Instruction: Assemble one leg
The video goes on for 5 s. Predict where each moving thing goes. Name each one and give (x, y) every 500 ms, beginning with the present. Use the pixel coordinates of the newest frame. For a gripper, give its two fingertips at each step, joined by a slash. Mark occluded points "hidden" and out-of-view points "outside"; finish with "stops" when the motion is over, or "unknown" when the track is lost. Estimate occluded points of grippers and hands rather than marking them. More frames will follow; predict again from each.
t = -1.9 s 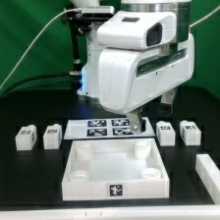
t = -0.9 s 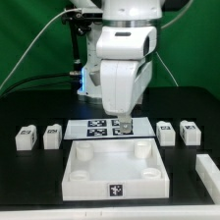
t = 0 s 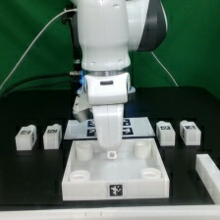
white square tabletop: (115, 168) (115, 168) (115, 168) (126, 172) (153, 181) (156, 182) (158, 183) stops
gripper: (111, 156)/(111, 140) (110, 151)/(110, 145) (110, 148)/(110, 147) (116, 153)/(116, 151) (147, 160)/(147, 159) (147, 163)/(147, 161) (148, 166)/(146, 159) (148, 170)/(145, 155) (149, 169)/(146, 154) (171, 130)/(183, 120) (181, 123)/(206, 115)

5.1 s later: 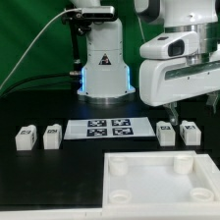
white table leg with tags: (190, 133) (190, 133) (190, 133) (190, 133) (191, 133) (192, 132) (194, 132) (194, 132) (193, 124) (198, 113) (203, 99)
gripper: (180, 123)/(208, 115) (185, 121)/(218, 116) (183, 123)/(217, 120) (180, 121)/(212, 119) (183, 128)/(214, 127) (182, 133)/(213, 131) (191, 132)/(204, 132) (191, 132)/(205, 132) (192, 132)/(206, 131) (195, 89)/(211, 87) (191, 92)/(208, 89)

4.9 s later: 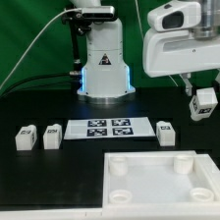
white table leg with tags: (203, 104) (205, 81) (199, 90) (190, 120) (196, 124) (203, 152) (204, 161) (203, 169) (202, 174) stops
gripper: (196, 94)/(212, 92) (194, 45)/(215, 42) (191, 55)/(211, 52) (175, 93)/(198, 92) (182, 99)/(203, 98) (189, 130)/(209, 128) (190, 138)/(210, 136) (192, 148)/(212, 145) (189, 151)/(209, 149) (178, 154)/(218, 148) (176, 155)/(218, 148)

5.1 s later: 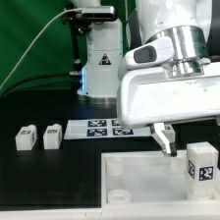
gripper: (176, 155)/(218, 149) (179, 153)/outside (184, 156)/outside (186, 162)/outside (190, 162)/(211, 158) (196, 160)/(217, 164) (204, 161)/(216, 169) (193, 161)/outside (183, 165)/outside (192, 167)/outside (193, 164)/(216, 167)

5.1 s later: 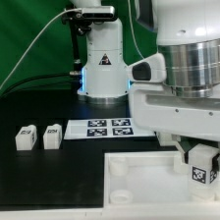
gripper: (195, 164)/(215, 168) (204, 164)/(211, 174) (195, 160)/outside (183, 165)/outside (180, 171)/outside (189, 168)/(212, 170) (193, 163)/(200, 172) (193, 159)/(205, 176) (184, 162)/outside (184, 167)/outside (196, 165)/outside

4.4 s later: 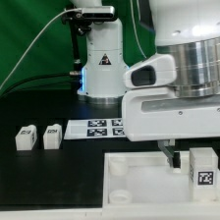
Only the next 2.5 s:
gripper: (182, 166)/outside (195, 165)/outside (197, 162)/(216, 168) (202, 161)/(207, 172) (206, 159)/(207, 174) (214, 140)/outside

